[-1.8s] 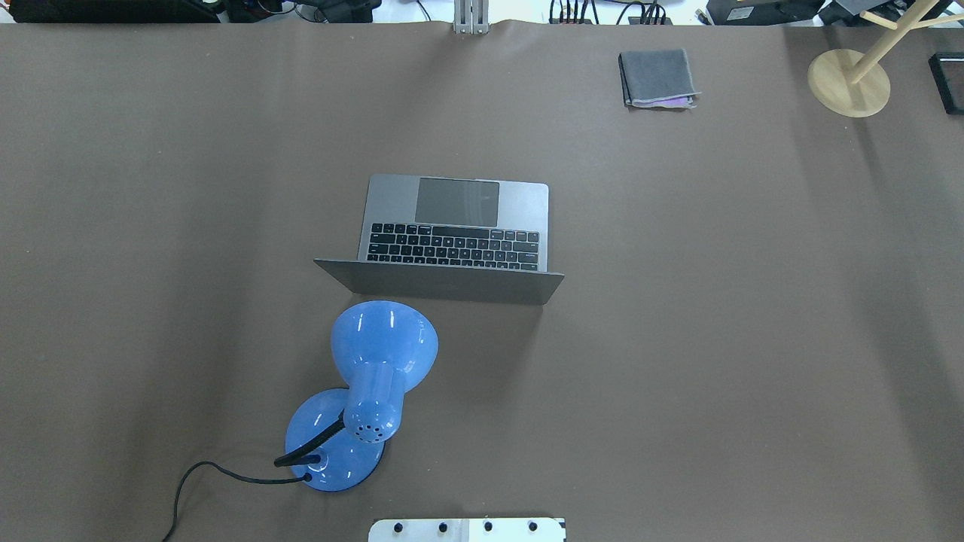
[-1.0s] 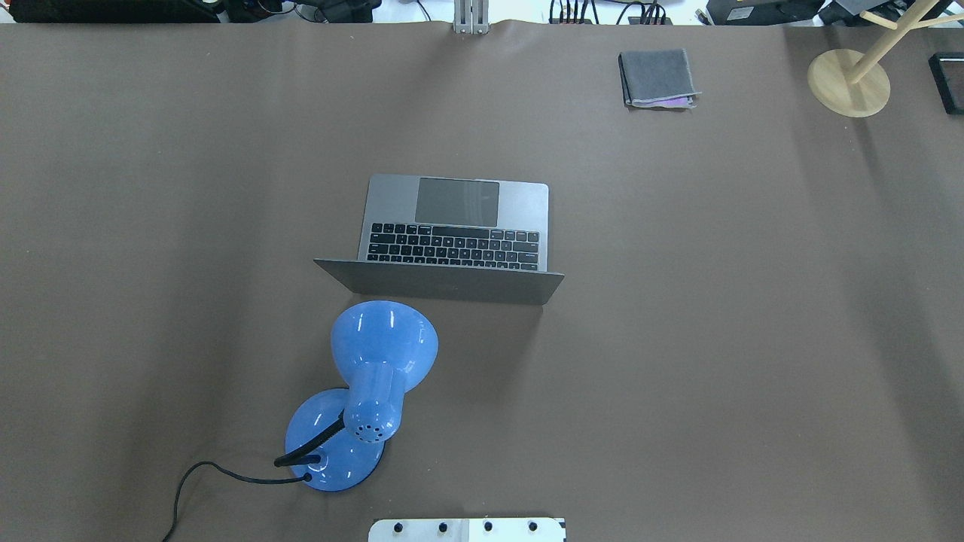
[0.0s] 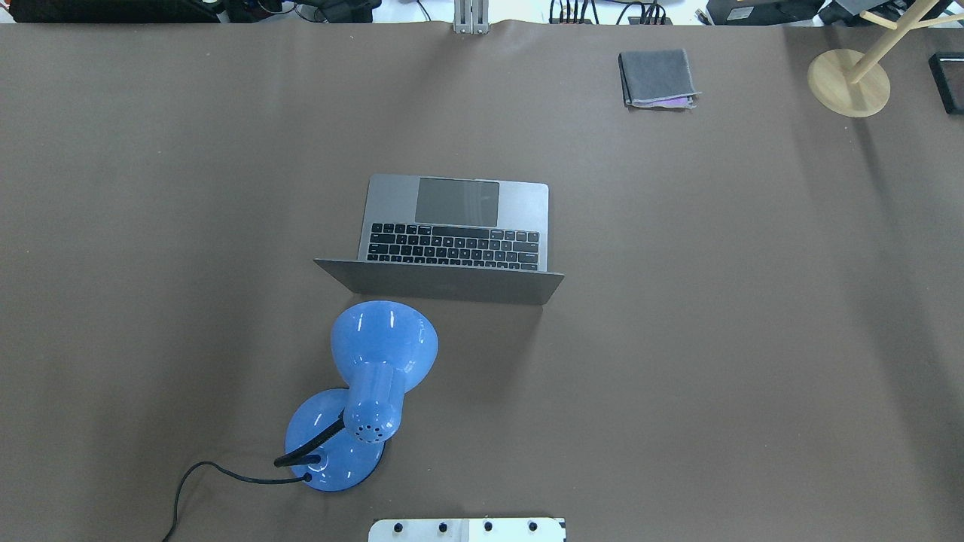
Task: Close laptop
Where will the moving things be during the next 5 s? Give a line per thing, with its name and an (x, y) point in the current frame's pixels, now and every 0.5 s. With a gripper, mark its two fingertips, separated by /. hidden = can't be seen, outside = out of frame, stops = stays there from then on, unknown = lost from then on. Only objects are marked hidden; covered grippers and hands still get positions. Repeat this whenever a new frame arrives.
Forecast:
robot's left gripper: outside outside outside (68, 198)/(92, 220) (208, 275)/(234, 293) (288, 317)/(306, 325) (321, 315)/(321, 315) (333, 310)/(333, 310) (338, 305)/(338, 305) (333, 283)/(333, 283) (332, 242)/(332, 242)
robot's right gripper: outside outside (951, 245)/outside (816, 271)/(850, 270) (704, 331)/(735, 333) (624, 366)/(645, 366) (571, 351)/(571, 351) (548, 338)/(548, 338) (545, 305)/(545, 305) (539, 286)/(539, 286) (543, 266)/(543, 266)

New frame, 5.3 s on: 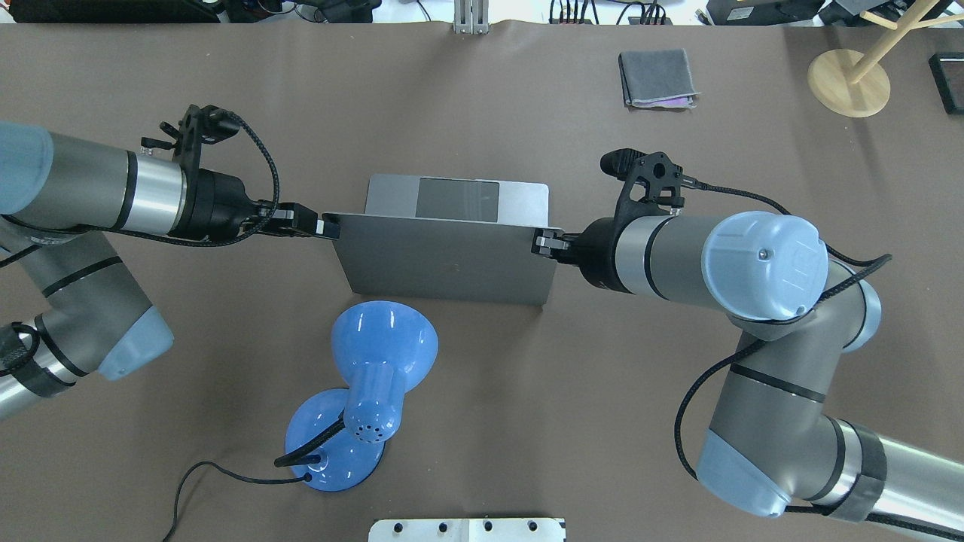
robot's left gripper: (338, 232)/(338, 232) (350, 216)/(350, 216) (366, 184)/(366, 184) (364, 168)/(364, 168) (362, 172)/(362, 172) (365, 178)/(365, 178) (353, 164)/(355, 164) (195, 138)/(234, 146) outside/(37, 138) outside outside
robot's right gripper: (541, 248)/(541, 248) (543, 205)/(543, 205) (549, 183)/(549, 183) (542, 179)/(542, 179) (543, 185)/(543, 185) (540, 187)/(540, 187) (558, 178)/(561, 179) (653, 182)/(699, 187) (847, 227)/(912, 215) outside outside

